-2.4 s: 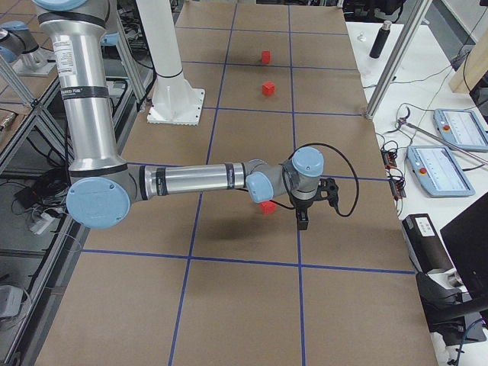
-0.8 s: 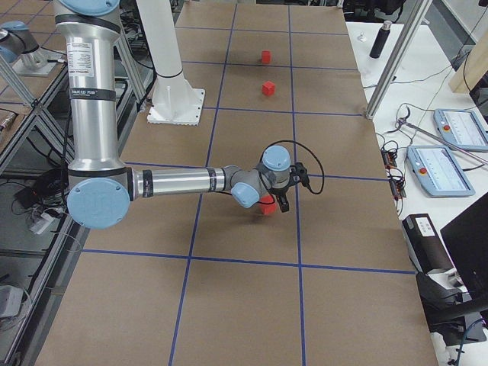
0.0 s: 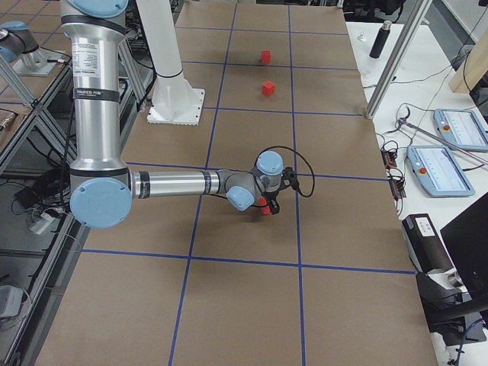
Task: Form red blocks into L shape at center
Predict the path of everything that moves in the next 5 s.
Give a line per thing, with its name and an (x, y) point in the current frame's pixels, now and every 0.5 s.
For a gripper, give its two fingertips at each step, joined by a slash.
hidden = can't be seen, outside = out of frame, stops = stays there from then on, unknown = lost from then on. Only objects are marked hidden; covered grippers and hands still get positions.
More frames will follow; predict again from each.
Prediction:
red cube: (268, 205) (269, 200) (270, 184) (270, 143) (270, 106) (265, 105) (263, 105) (262, 107) (262, 108) (262, 108) hidden
robot's left gripper: outside outside outside outside outside/(268, 2) outside/(268, 2) outside/(268, 2) outside/(268, 2) outside/(268, 2) (266, 9)/(269, 12) (260, 37)/(267, 42)
robot's right gripper: (265, 193)/(272, 210) (266, 198)/(270, 209) (276, 176)/(280, 187) (278, 127)/(280, 137) (271, 99)/(270, 107) (266, 98)/(264, 106) (264, 101)/(262, 108) (263, 102)/(262, 109) (262, 98)/(261, 110) (265, 94)/(263, 108) (270, 105)/(268, 121)

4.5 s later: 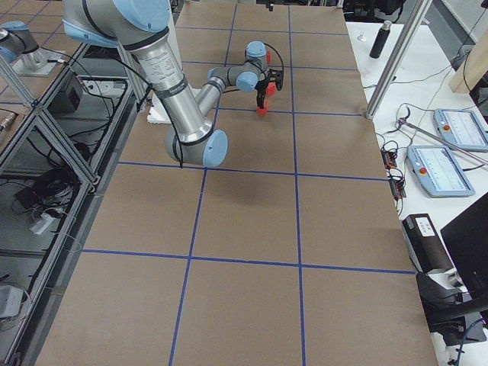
red cube: (268, 88) hidden hidden hidden hidden hidden hidden hidden hidden (278, 91) hidden
robot's left gripper: (266, 8)/(269, 11) (260, 36)/(267, 41) (258, 64)/(268, 70) (263, 75)/(274, 80) (262, 79)/(273, 85) (263, 81)/(274, 88) (264, 83)/(275, 89) (267, 85)/(273, 89) (272, 84)/(276, 89) (282, 91)/(282, 97) (280, 99)/(279, 105)
robot's right gripper: (264, 94)/(262, 108) (270, 105)/(268, 121) (269, 118)/(267, 135) (267, 126)/(266, 143) stops

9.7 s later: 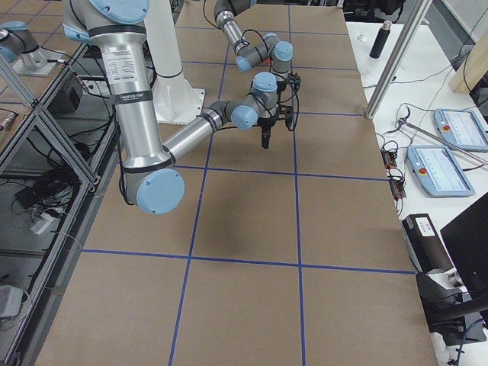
robot's left gripper: (274, 104)/(273, 111) (273, 104)/(273, 111) (274, 99)/(274, 110) (271, 80)/(270, 89) (269, 50)/(269, 58) (269, 40)/(270, 49) (271, 45)/(271, 54) (270, 48)/(271, 56) (269, 49)/(271, 57) (268, 51)/(270, 57) (266, 52)/(268, 58)

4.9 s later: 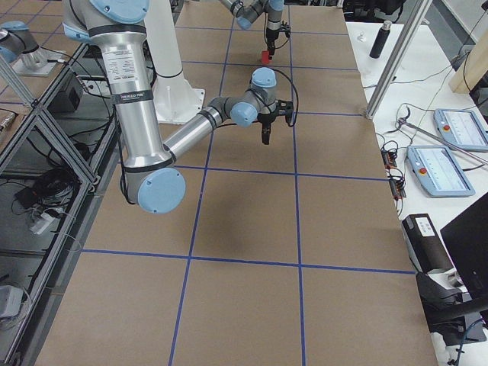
red cube: (265, 57) (266, 59) (267, 61) (270, 68) (277, 80) (279, 87) (277, 90) (277, 90) hidden hidden hidden
robot's left gripper: (267, 52)/(268, 58) (266, 53)/(267, 58) (266, 53)/(268, 58) (271, 70)/(278, 73) (276, 80)/(284, 83) (272, 88)/(281, 90) (269, 91)/(278, 93) (269, 91)/(278, 93) stops

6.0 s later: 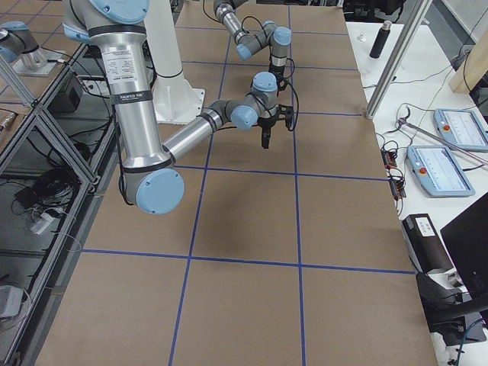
robot's left gripper: (266, 94)/(275, 96) (266, 96)/(275, 97) (267, 96)/(276, 98) (266, 97)/(276, 98) (263, 94)/(279, 97) (263, 91)/(279, 94) (259, 90)/(274, 93) (254, 92)/(269, 96) (254, 92)/(269, 96) (254, 91)/(270, 95) (251, 82)/(266, 87)

